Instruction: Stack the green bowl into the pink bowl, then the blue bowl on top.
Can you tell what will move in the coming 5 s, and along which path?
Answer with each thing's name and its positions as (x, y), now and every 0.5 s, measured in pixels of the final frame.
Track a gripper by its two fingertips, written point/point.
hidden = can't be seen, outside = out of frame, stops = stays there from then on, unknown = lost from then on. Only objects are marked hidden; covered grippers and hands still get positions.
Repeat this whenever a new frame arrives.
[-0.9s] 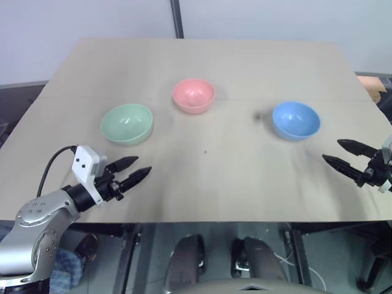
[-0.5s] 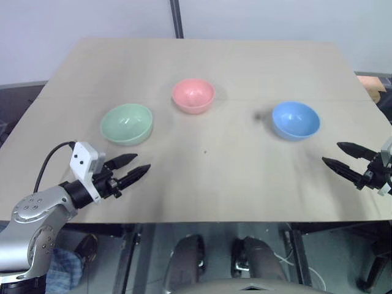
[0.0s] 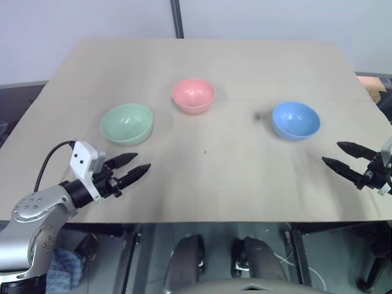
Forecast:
pink bowl: (194, 96) (194, 96) (194, 96) (194, 96) (192, 96) (202, 108) (218, 131) (222, 141) (223, 146) stops
green bowl: (127, 124) (127, 124) (127, 124) (127, 124) (127, 124) (127, 124) (127, 124) (127, 124) (127, 124) (113, 124) (105, 124)
left gripper: (138, 154)/(151, 164) (143, 134)/(156, 145) (163, 107)/(175, 121) (196, 105)/(203, 120) (198, 103)/(202, 119) (200, 119)/(201, 125) (208, 138)/(205, 144) (215, 143)/(205, 158) (213, 134)/(201, 159) (162, 132)/(163, 157) (130, 124)/(136, 148)
right gripper: (337, 143)/(322, 157) (335, 134)/(320, 149) (332, 127)/(317, 144) (340, 130)/(323, 147) (347, 132)/(329, 148) (348, 132)/(329, 149) (347, 132)/(328, 148) (345, 131)/(326, 148) (343, 130)/(324, 147) (317, 143)/(306, 167) (305, 153)/(298, 178)

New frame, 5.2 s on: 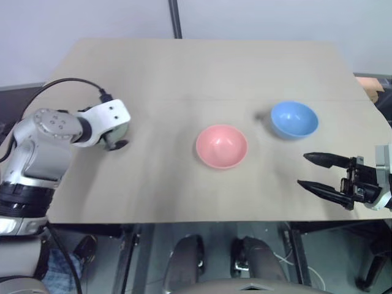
green bowl: (104, 123) (105, 123) (127, 113) (163, 95) (218, 105) (227, 139) (228, 146) (223, 143) stops
blue bowl: (296, 121) (296, 121) (296, 121) (296, 121) (296, 121) (296, 121) (296, 121) (296, 121) (296, 120) (290, 120) (259, 129)
left gripper: (123, 119)/(129, 142) (112, 132)/(118, 153) (132, 124)/(137, 138) (162, 111)/(163, 119) (209, 122)/(206, 128) (223, 141)/(215, 153) (208, 105)/(208, 124) (149, 95)/(157, 110) (127, 106)/(135, 120) (133, 119)/(139, 134) (137, 126)/(143, 141)
right gripper: (303, 155)/(297, 181) (303, 155)/(297, 181) (304, 152)/(297, 177) (305, 149)/(298, 175) (306, 149)/(298, 174) (305, 151)/(297, 175) (304, 146)/(296, 170) (292, 134)/(284, 154) (288, 127)/(278, 141) (283, 123)/(274, 135) (257, 124)/(251, 142)

